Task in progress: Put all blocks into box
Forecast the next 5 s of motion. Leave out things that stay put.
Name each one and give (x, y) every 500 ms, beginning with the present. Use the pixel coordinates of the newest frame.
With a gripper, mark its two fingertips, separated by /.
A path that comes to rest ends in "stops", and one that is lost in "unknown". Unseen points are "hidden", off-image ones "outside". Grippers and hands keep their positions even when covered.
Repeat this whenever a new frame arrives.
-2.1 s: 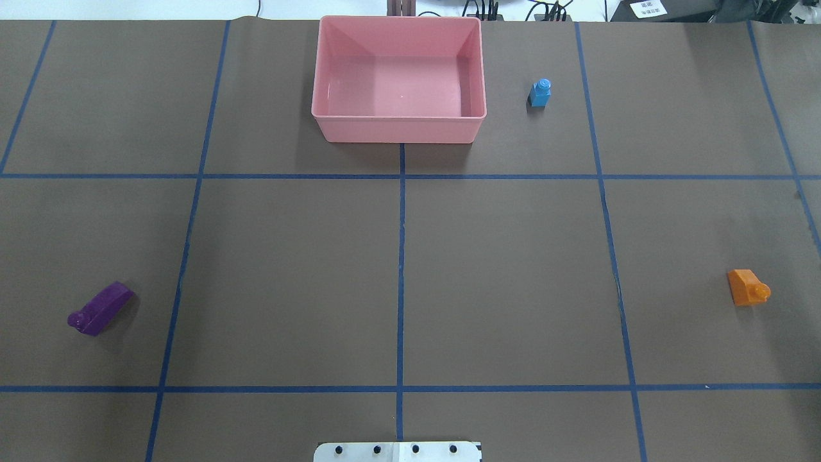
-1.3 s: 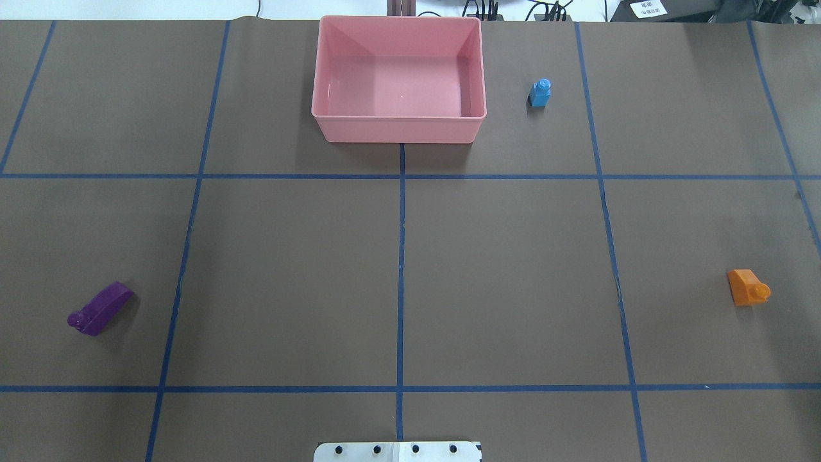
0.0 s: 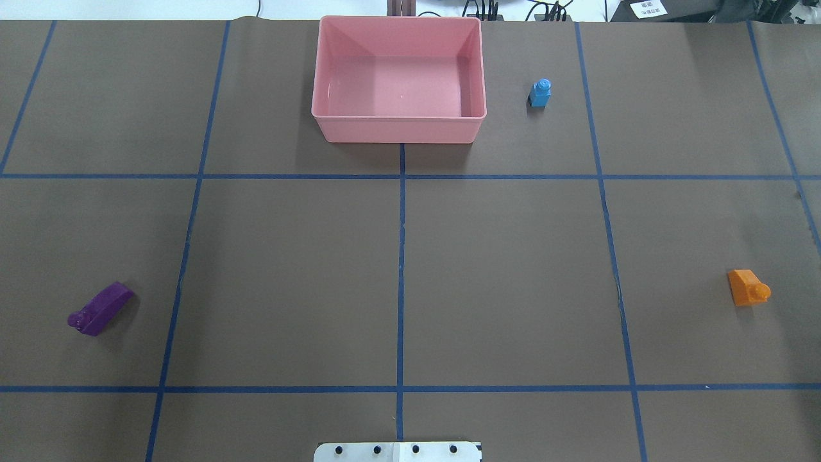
orange block: (748, 287) (748, 287) (748, 287) (748, 287) (745, 285) (714, 260) (639, 202) (534, 115) (462, 52) (423, 54) (409, 78)
robot's left gripper: outside outside outside outside outside outside outside outside/(25, 268) (11, 272)/(49, 290) (23, 283)/(61, 302) (47, 295)/(87, 318)
robot's right gripper: outside (758, 247)/(803, 250) (732, 268)/(779, 264) (733, 283)/(779, 279) (738, 294)/(770, 292) (719, 282)/(735, 281) (629, 210)/(646, 213) (521, 118)/(538, 121) (448, 52)/(466, 56) (412, 60)/(429, 63) (397, 68)/(427, 74)

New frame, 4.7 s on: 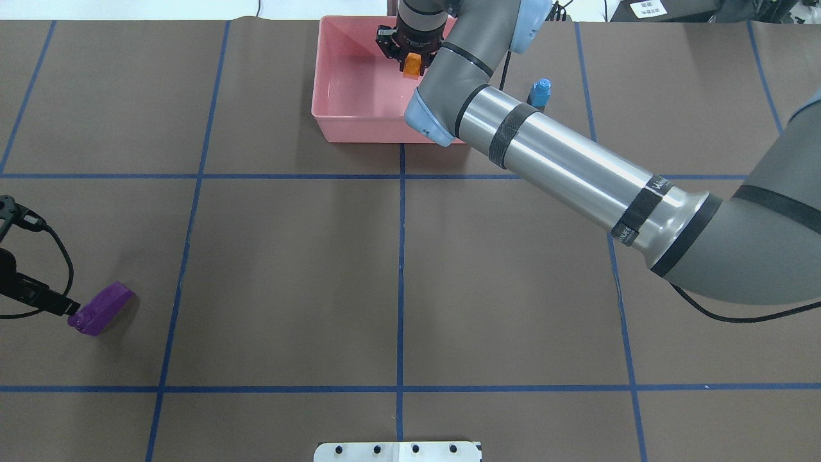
orange block: (412, 64) (406, 92) (404, 103) stops
purple block: (101, 308) (101, 308) (101, 308) (116, 297) (166, 212) (227, 126) (288, 76) (341, 62) (354, 89) stops
small blue block: (540, 92) hidden (540, 92) (540, 92) (540, 92) (540, 92) (536, 84) (523, 53) (484, 24) (441, 36) (434, 65)
robot's left gripper: (34, 289)/(73, 309) (55, 299)/(94, 322) (74, 303)/(108, 325) (100, 306)/(114, 314) (153, 219)/(169, 226) (239, 113)/(257, 116) (292, 50)/(310, 51) (334, 50)/(352, 51) (324, 43)/(367, 46) (255, 72)/(300, 78) (102, 173)/(145, 192)
robot's right gripper: (404, 69)/(421, 72) (397, 54)/(441, 64) (459, 35)/(503, 45) (509, 54)/(553, 62) (523, 80)/(565, 85) (526, 96)/(564, 99) (529, 94)/(545, 95) (514, 56)/(530, 57) (477, 9)/(494, 12) (415, 38)/(438, 45) (388, 41)/(434, 54)

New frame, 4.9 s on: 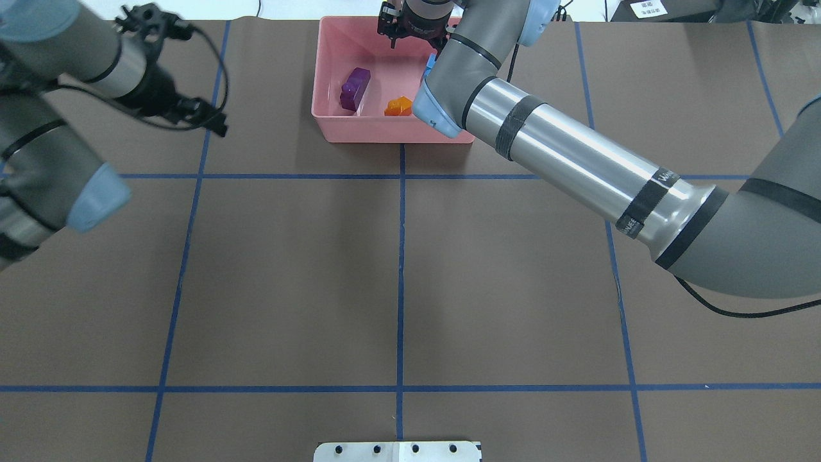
long blue block: hidden hidden hidden hidden hidden hidden hidden hidden (21, 458) (85, 411) (203, 273)
robot's left gripper: (139, 148)/(182, 164) (2, 249)/(43, 278) outside outside outside outside outside outside outside (105, 388)/(119, 398) (201, 269)/(219, 274)
robot's right gripper: (390, 45)/(435, 58) (411, 30)/(461, 44) (532, 70)/(583, 82) (661, 142)/(714, 145) (690, 161)/(744, 163) (703, 167)/(757, 167) (739, 174)/(795, 173) (801, 216)/outside outside outside outside

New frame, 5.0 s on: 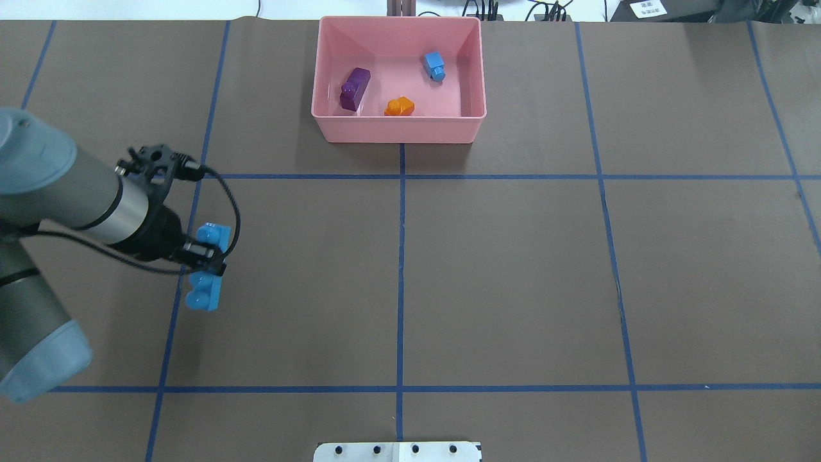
long blue block: (208, 267) (287, 159) (316, 115) (338, 79) (359, 48) (376, 68) (386, 79) stops
green block: hidden hidden hidden hidden hidden hidden hidden hidden (644, 78) (542, 89) (439, 100)
robot's left gripper: (204, 264)/(222, 269) (282, 155)/(301, 157) (325, 92)/(345, 92) (341, 62)/(360, 61) (349, 37)/(368, 35) (339, 30)/(364, 27) (317, 15)/(368, 9) outside outside outside outside
robot's right gripper: outside outside outside outside outside outside outside (758, 141)/(774, 143) (590, 61)/(609, 64) (446, 54)/(463, 59) (407, 37)/(450, 50)

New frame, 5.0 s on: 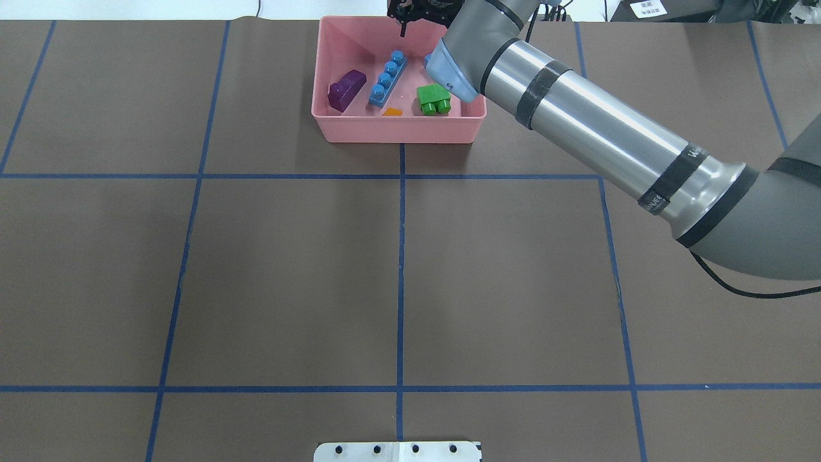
robot's right gripper: (407, 35)/(451, 49) outside/(535, 15) (669, 60)/(716, 68) outside outside outside outside outside outside outside outside

